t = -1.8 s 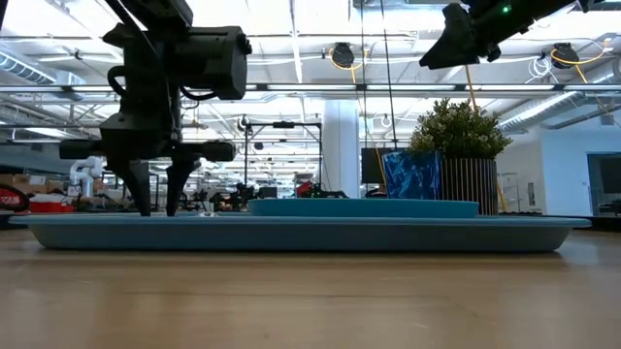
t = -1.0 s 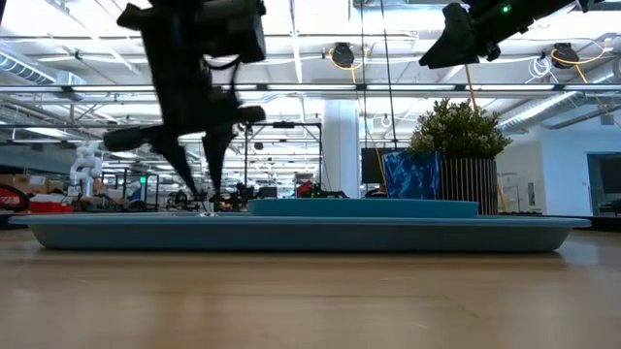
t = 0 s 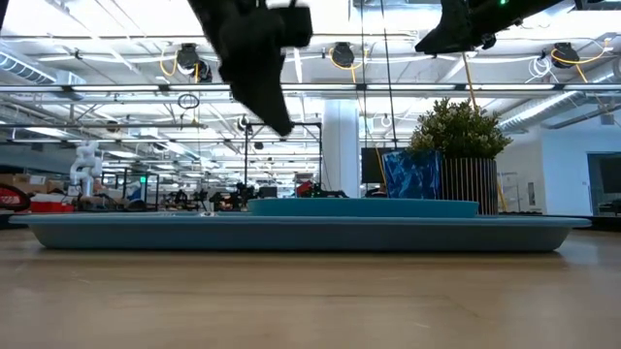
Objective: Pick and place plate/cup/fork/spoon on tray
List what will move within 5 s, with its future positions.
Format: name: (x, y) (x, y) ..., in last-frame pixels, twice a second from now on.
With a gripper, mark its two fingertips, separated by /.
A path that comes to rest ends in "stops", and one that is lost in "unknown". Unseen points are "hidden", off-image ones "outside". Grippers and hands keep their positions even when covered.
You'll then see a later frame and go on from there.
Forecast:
teal plate: (363, 214) (363, 214) (360, 214) (351, 214) (344, 214) stops
robot's left gripper: (284, 135)/(287, 132) (302, 178)/(305, 180) (279, 202)/(279, 205) (257, 205)/(255, 209) (244, 206)/(241, 211) (228, 150)/(232, 151) (166, 178)/(175, 180) (154, 183)/(169, 186) (139, 203)/(158, 208) (137, 213)/(156, 218) (132, 230)/(152, 234)
robot's right gripper: (416, 50)/(425, 53) (414, 54)/(422, 57) (413, 57)/(422, 59) (413, 57)/(422, 59) (413, 57)/(422, 59) (413, 57)/(422, 59) (410, 41)/(419, 43) (409, 31)/(418, 35) (408, 28)/(418, 31) (404, 24)/(412, 28) (404, 24)/(412, 28)

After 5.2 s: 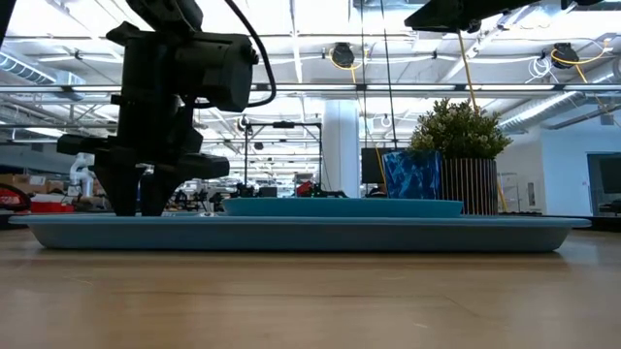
light blue tray: (301, 233) (301, 233) (301, 233) (307, 233) (319, 234) stops
teal plate: (342, 214) (342, 214) (342, 214) (348, 214) (361, 214) stops
robot's left gripper: (132, 230)/(151, 234) (133, 230)/(151, 235) (133, 230)/(150, 235) (133, 230)/(149, 236) (145, 223)/(161, 227) (147, 221)/(162, 226) (146, 221)/(159, 226) (149, 219)/(160, 225) (152, 220)/(162, 225) (139, 231)/(151, 237) (140, 232)/(151, 238)

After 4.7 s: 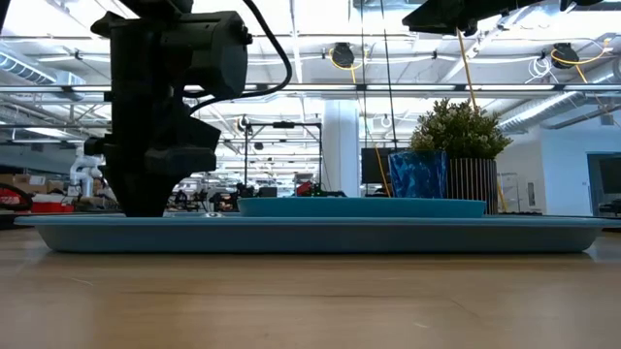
robot's left gripper: (140, 232)/(151, 238) (142, 232)/(151, 238) (143, 232)/(151, 238) (144, 231)/(151, 238) (156, 192)/(165, 194) (195, 191)/(213, 188) (193, 222)/(213, 219) (207, 218)/(228, 213) (197, 223)/(218, 219) (192, 230)/(213, 228) (186, 231)/(207, 229)

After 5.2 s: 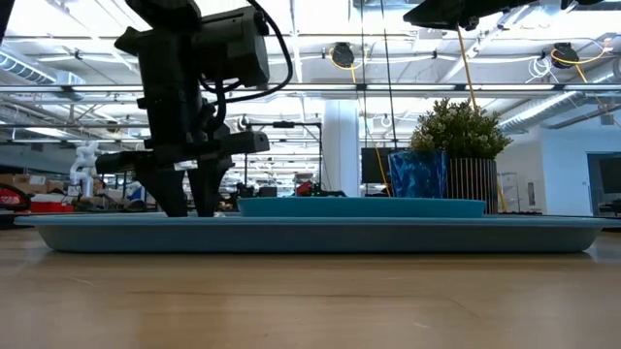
metal spoon: (214, 218) (214, 218) (214, 218) (214, 218) (212, 218) (207, 219) (203, 219) stops
robot's left gripper: (188, 231)/(208, 229) (187, 228)/(206, 228) (188, 228)/(207, 227) (181, 230)/(202, 229) (170, 234)/(192, 232) (168, 222)/(190, 219) (138, 218)/(162, 216) (119, 219)/(146, 215) (127, 234)/(154, 229) (136, 232)/(162, 227) (157, 160)/(174, 154)

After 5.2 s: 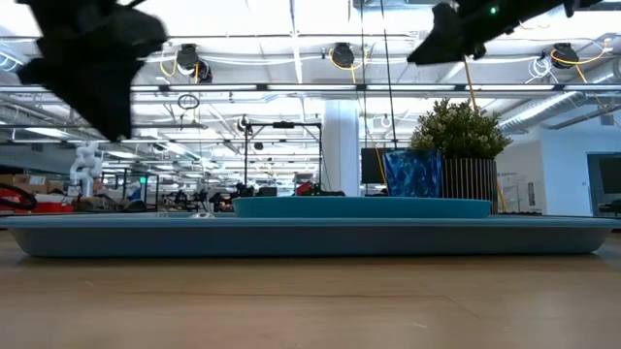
robot's left gripper: (121, 142)/(135, 139) (119, 136)/(121, 136) (87, 194)/(90, 190) (70, 208)/(73, 203) (36, 217)/(40, 215) (29, 233)/(30, 234) (58, 229)/(58, 229) (80, 227)/(80, 227) (111, 220)/(111, 220) (122, 233)/(122, 233) (125, 235)/(125, 235)
robot's right gripper: (407, 56)/(415, 59) (448, 84)/(454, 86) (510, 134)/(526, 140) (520, 183)/(543, 190) (564, 203)/(583, 205) (599, 222)/(599, 222) (576, 223)/(576, 223) (576, 237)/(576, 237) (583, 241)/(583, 241) (587, 240)/(587, 240) (595, 240)/(595, 240)

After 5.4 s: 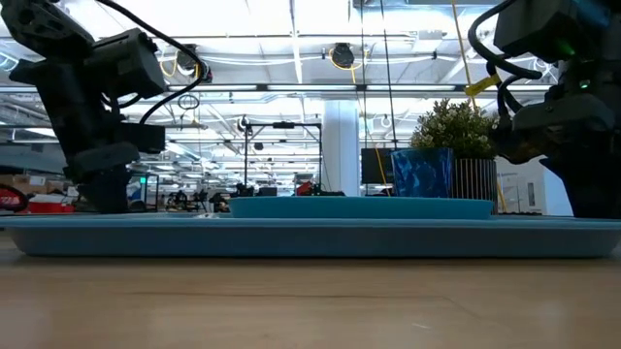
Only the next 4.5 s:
robot's left gripper: (132, 233)/(132, 233) (133, 233)/(134, 233) (131, 233)/(131, 233) (130, 233)/(130, 233) (128, 233)/(129, 233) (114, 233)/(116, 234) (99, 214)/(100, 215) (118, 193)/(118, 193) (153, 170)/(154, 168) (205, 107)/(205, 104)
robot's right gripper: (596, 239)/(596, 239) (596, 239)/(596, 239) (592, 239)/(592, 239) (584, 238)/(584, 238) (579, 238)/(579, 238) (588, 231)/(588, 231) (607, 196)/(607, 196) outside outside (499, 124)/(499, 124)

